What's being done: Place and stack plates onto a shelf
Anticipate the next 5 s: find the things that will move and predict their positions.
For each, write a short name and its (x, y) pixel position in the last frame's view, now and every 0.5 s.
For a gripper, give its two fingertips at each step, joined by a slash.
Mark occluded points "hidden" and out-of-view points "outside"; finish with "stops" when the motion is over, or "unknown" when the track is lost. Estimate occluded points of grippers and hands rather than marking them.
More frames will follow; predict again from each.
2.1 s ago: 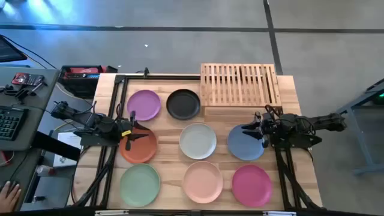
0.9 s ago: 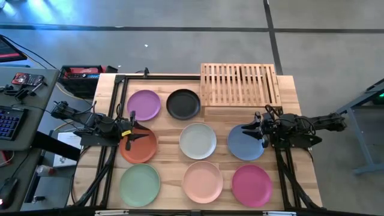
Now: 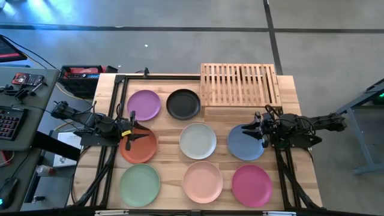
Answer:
robot's right gripper: (242, 132)/(241, 128) (242, 132)/(241, 128) (242, 132)/(241, 128) (242, 130)/(241, 127) (242, 128)/(242, 125) (256, 116)/(254, 113) (250, 111)/(249, 108) (233, 126)/(234, 124) (227, 142)/(230, 140) (227, 146)/(230, 145) (229, 151)/(232, 149)

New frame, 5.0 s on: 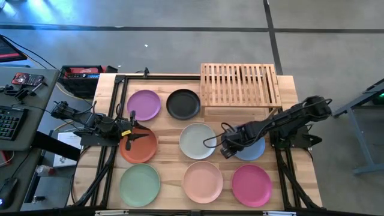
blue plate: (246, 142) (247, 142) (245, 141) (233, 142) (221, 128) (208, 113) (206, 95) (217, 70) (217, 80) (218, 83) (220, 83)
robot's left gripper: (150, 131)/(149, 135) (150, 131)/(149, 135) (150, 131)/(149, 135) (150, 131)/(149, 135) (150, 130)/(149, 134) (150, 128)/(149, 132) (148, 124)/(147, 128) (147, 116)/(146, 119) stops
robot's right gripper: (229, 151)/(232, 149) (230, 151)/(232, 150) (230, 151)/(230, 151) (218, 150)/(218, 150) (207, 147)/(207, 147) (202, 136)/(202, 136) (209, 100)/(209, 100) (218, 89)/(218, 89) (216, 96)/(216, 96) (217, 98)/(217, 98) (216, 99)/(217, 99)

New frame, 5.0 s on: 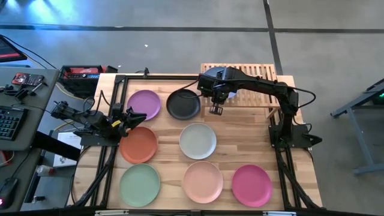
robot's left gripper: (147, 116)/(146, 118) (145, 113)/(145, 116) (136, 98)/(136, 101) (133, 84)/(136, 88) (153, 91)/(156, 94) (156, 100)/(159, 102) (157, 105)/(160, 107) (157, 110)/(160, 111) (156, 112)/(159, 114) stops
robot's right gripper: (216, 99)/(217, 99) (214, 98)/(216, 94) (209, 86)/(211, 82) stops

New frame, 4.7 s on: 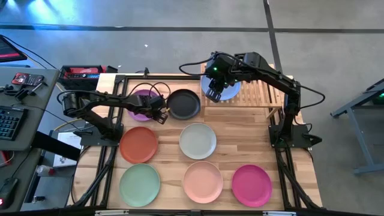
purple plate: (143, 105) (143, 106) (145, 108) (152, 111) (162, 106) (173, 105) (182, 106) (185, 107) (187, 108) (188, 109) (189, 111)
robot's left gripper: (155, 114)/(158, 115) (156, 115)/(157, 115) (154, 118)/(155, 118) (155, 124)/(155, 124) (157, 121)/(157, 121) (162, 120)/(162, 120) (171, 121)/(171, 121) (174, 121)/(174, 121) (174, 121)/(174, 121) (173, 123)/(173, 123) (174, 120)/(172, 123)
robot's right gripper: (210, 86)/(212, 82) (210, 86)/(212, 82) (210, 86)/(213, 82) (209, 88)/(212, 85) (208, 89)/(212, 87) (206, 94)/(210, 92) (201, 100)/(205, 98) (202, 98)/(206, 96) (204, 99)/(204, 99) stops

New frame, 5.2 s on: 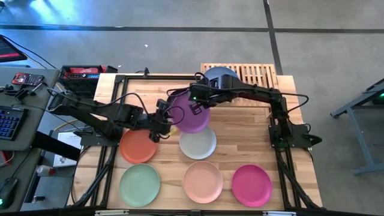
purple plate: (190, 112) (198, 96) (210, 81) (219, 73) (221, 70) (221, 76) (221, 79) stops
robot's left gripper: (173, 117)/(172, 122) (170, 107)/(170, 111) (172, 107)/(173, 111) (171, 102)/(172, 107) (171, 100)/(173, 104) (170, 97)/(172, 101) (170, 97)/(172, 101) (169, 97)/(171, 101) (163, 106)/(166, 110) (159, 128)/(163, 130) (157, 138)/(160, 141)
robot's right gripper: (206, 100)/(206, 100) (214, 83)/(214, 83) (225, 68)/(225, 68) (232, 59)/(232, 59) (232, 58)/(232, 58) (232, 67)/(232, 67) (232, 68)/(232, 68) (232, 68)/(234, 67) (232, 67)/(234, 66) (226, 76)/(227, 74) (218, 88)/(220, 86)

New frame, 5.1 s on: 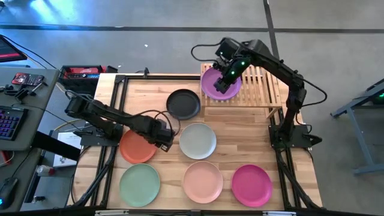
orange plate: (138, 145) (138, 145) (138, 145) (138, 145) (138, 145) (138, 145) (142, 141) (148, 135) (161, 120) (177, 116) (185, 114)
robot's left gripper: (156, 140)/(159, 142) (154, 143)/(158, 145) (154, 144)/(158, 146) (155, 144)/(158, 146) (154, 146)/(158, 148) (155, 147)/(158, 150) (156, 150)/(157, 150) (154, 148)/(154, 148) (160, 138)/(160, 138) (169, 132)/(169, 132) (177, 131)/(177, 131)
robot's right gripper: (217, 91)/(219, 89) (214, 102)/(216, 100) (213, 112)/(215, 109) (213, 117)/(215, 115) (214, 119)/(215, 116) (213, 119)/(215, 116) (213, 119)/(215, 116) (213, 113)/(214, 110) (211, 102)/(213, 100) (204, 99)/(206, 97) (203, 102)/(205, 100)

